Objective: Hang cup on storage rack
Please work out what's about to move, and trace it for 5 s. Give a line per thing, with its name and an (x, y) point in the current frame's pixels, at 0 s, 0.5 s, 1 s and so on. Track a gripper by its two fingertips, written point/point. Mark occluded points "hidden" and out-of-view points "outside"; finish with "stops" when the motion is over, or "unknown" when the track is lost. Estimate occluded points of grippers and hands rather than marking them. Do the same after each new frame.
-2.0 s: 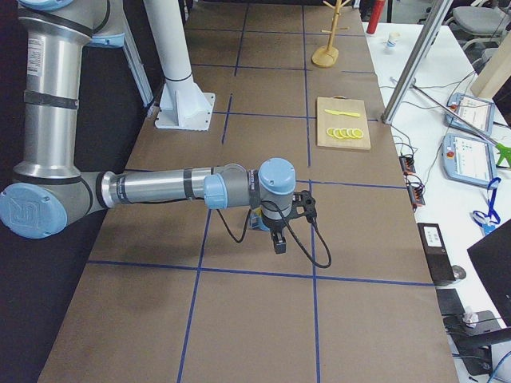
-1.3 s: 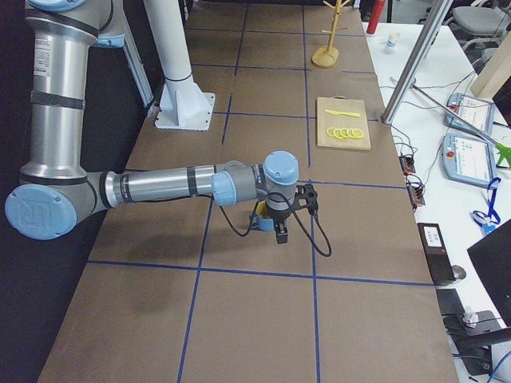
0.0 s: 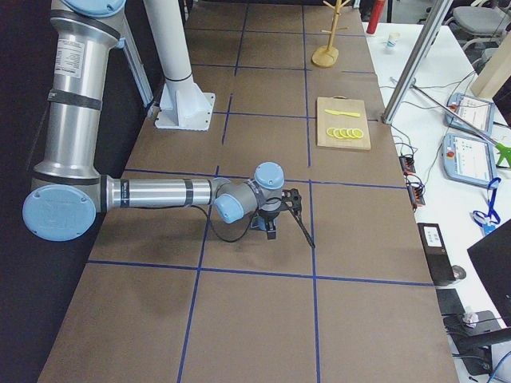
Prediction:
blue cup with yellow interior: (264, 217) (267, 213) (270, 209) (279, 185) (289, 154) (281, 123) (277, 115) (273, 107) stops
robot's right gripper: (267, 215)/(270, 237) (263, 220)/(266, 235) (268, 219)/(269, 220) (282, 194)/(282, 194) (285, 158)/(284, 158) (275, 122)/(274, 122) (271, 106)/(270, 106) (269, 109)/(265, 112) (280, 101)/(269, 111) (299, 107)/(292, 121) (312, 146)/(312, 165)

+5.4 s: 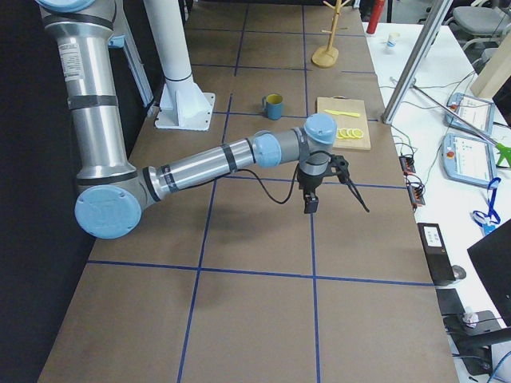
blue cup with yellow interior: (273, 107) (273, 107) (273, 107) (273, 107) (273, 107) (273, 107) (273, 107) (273, 107) (274, 107) (278, 104) (283, 96)
robot's left gripper: outside (299, 4)/(290, 10) (297, 33)/(285, 37) (281, 69)/(268, 74) (263, 89)/(250, 96) (264, 99)/(252, 107) (269, 98)/(257, 106) (274, 97)/(263, 106) (273, 102)/(263, 109) (270, 106)/(267, 108) (272, 100)/(269, 101)
robot's right gripper: (302, 188)/(307, 210) (267, 237)/(273, 264) (259, 243)/(263, 270) stops

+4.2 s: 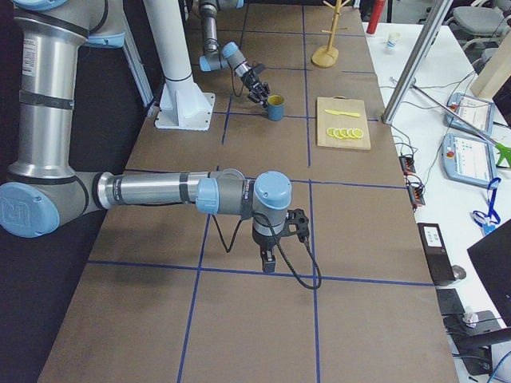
blue cup with yellow interior: (275, 108) (280, 100) (286, 92) (299, 78) (322, 57) (335, 38) (340, 31) (344, 24) (347, 18) (344, 16) (338, 15)
robot's left gripper: (271, 104)/(265, 109) (270, 104)/(268, 106) (275, 95)/(274, 96) (289, 85)/(289, 84) (313, 59)/(315, 56) (326, 41)/(328, 37) (340, 23)/(342, 19) (345, 18)/(347, 14) (343, 18)/(345, 14) (337, 15)/(339, 11) (332, 14)/(334, 10)
robot's right gripper: (262, 241)/(266, 268) (262, 240)/(266, 268) (261, 241)/(265, 269) (256, 248)/(259, 276) (256, 248)/(258, 276) (257, 247)/(260, 275) stops

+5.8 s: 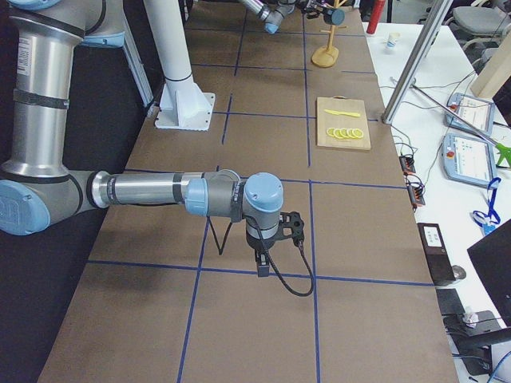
robot's left gripper: (328, 16)/(330, 12) (327, 18)/(329, 14) (327, 20)/(330, 14) (323, 23)/(331, 7) (316, 19)/(323, 2) (296, 19)/(300, 6) (290, 20)/(288, 17) (301, 17)/(295, 24) outside/(300, 7) outside/(289, 2) outside/(278, 5)

